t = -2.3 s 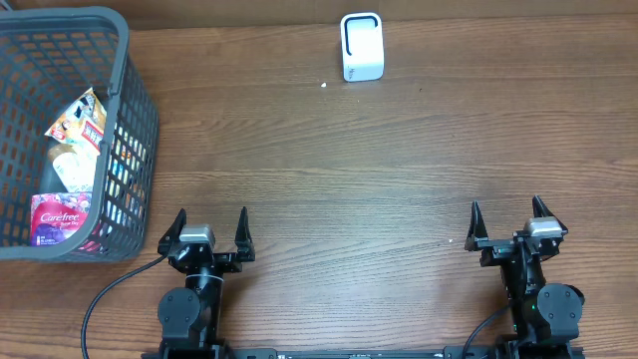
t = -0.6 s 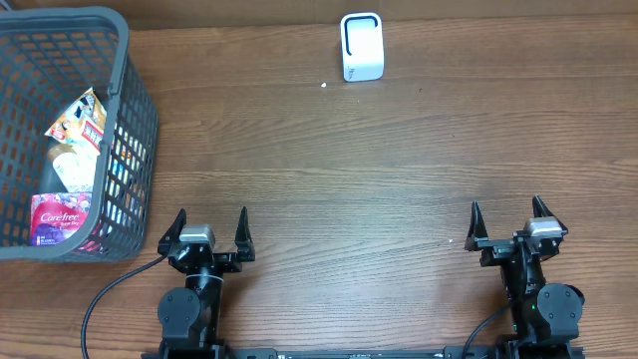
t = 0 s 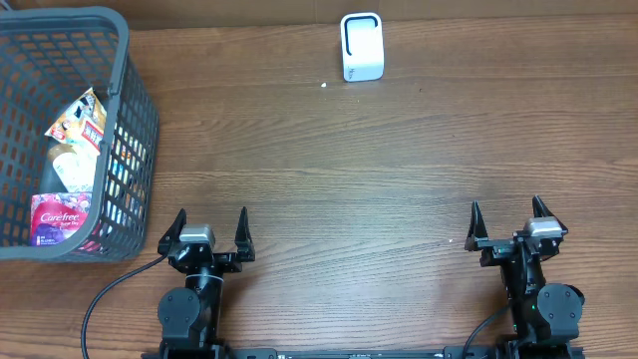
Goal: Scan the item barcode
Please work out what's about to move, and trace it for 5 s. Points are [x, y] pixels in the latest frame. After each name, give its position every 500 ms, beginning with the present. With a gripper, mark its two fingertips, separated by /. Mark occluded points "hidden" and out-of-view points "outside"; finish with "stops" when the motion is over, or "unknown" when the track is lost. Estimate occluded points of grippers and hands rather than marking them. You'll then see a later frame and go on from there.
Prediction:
robot's left gripper: [186, 212]/[238, 210] [186, 212]/[238, 210] [186, 212]/[238, 210] [187, 212]/[238, 210] [191, 213]/[240, 209] [194, 199]/[246, 204] [150, 201]/[219, 205] [81, 172]/[164, 163] [6, 116]/[82, 87] outside/[10, 123] [19, 210]/[35, 155]

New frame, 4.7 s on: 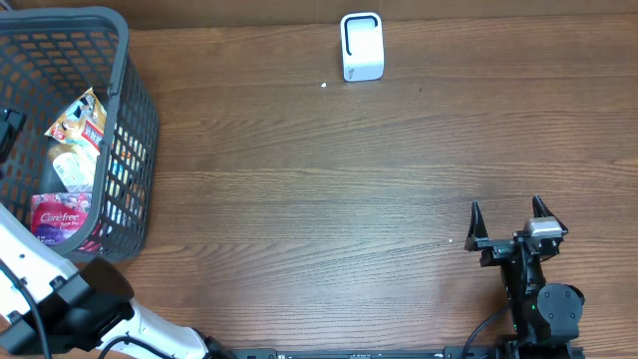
pink and purple Carefree pack: [66, 220] [66, 220] [66, 220] [66, 220] [66, 217] [69, 214] [72, 208] [75, 208] [75, 208] [73, 205] [83, 189]
robot's left gripper: outside/[17, 133] [39, 205]/[56, 154] [55, 220]/[77, 177] [71, 221]/[94, 182] [74, 204]/[80, 194] [84, 208]/[84, 207] [74, 172]/[74, 172] [21, 160]/[37, 120] [73, 206]/[95, 163] [90, 199]/[90, 198] [48, 157]/[48, 157]

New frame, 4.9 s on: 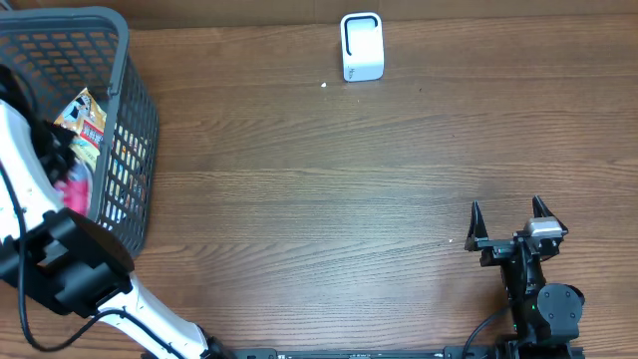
pink and purple Carefree pack: [64, 191] [158, 177] [253, 162] [315, 157] [326, 166] stops
robot's left gripper: [67, 174]/[67, 174] [23, 87]/[24, 87] [270, 87]/[270, 87] [318, 156]/[342, 155] [318, 131]/[318, 131] [337, 164]/[338, 164] [333, 94]/[334, 94] [154, 47]/[210, 16] [10, 100]/[57, 43] [33, 145]/[74, 98] [32, 166]/[63, 119]

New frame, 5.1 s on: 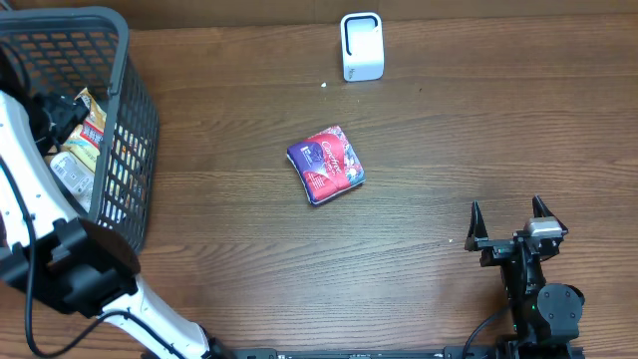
white tube with gold cap: [78, 179] [78, 179] hidden hidden hidden hidden hidden [85, 162] hidden hidden hidden
robot's left gripper: [46, 172]/[78, 127] [69, 190]/[99, 156] [72, 194]/[98, 164] [69, 203]/[92, 181] [68, 208]/[88, 190] [75, 204]/[82, 200] [79, 191]/[79, 191] [53, 111]/[53, 111] [52, 139]/[83, 109] [72, 183]/[102, 161] [64, 202]/[89, 178]

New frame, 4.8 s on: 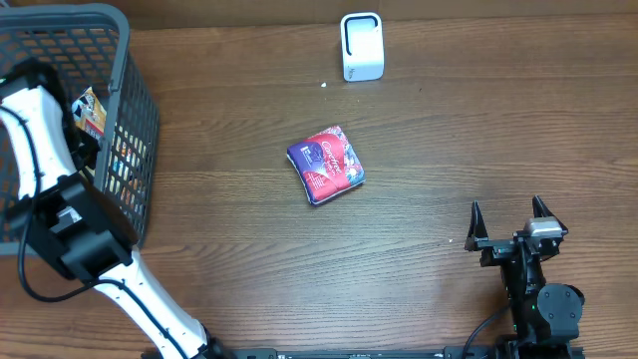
white tube with gold cap: hidden hidden hidden hidden hidden [72, 94] [191, 71] [326, 105] [369, 150] [403, 185] [403, 185]
robot's left gripper: [63, 194]/[89, 172] [74, 208]/[100, 184] [75, 204]/[100, 184] [97, 200]/[97, 200] [96, 165]/[96, 165] [45, 89]/[46, 89] [211, 49]/[212, 49] [357, 121]/[358, 121] [394, 173]/[403, 173] [386, 133]/[393, 132] [393, 135]/[393, 135]

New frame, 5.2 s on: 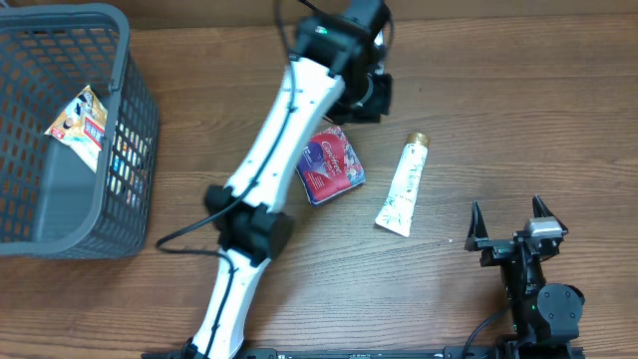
robot's left gripper: [377, 122]/[377, 122] [324, 85]/[338, 84] [193, 71]/[261, 51] [46, 94]/[105, 46] outside/[14, 100] outside/[21, 91] [41, 144]/[72, 103] [60, 140]/[92, 102] [59, 140]/[92, 104] [70, 147]/[102, 114] [66, 148]/[97, 117]

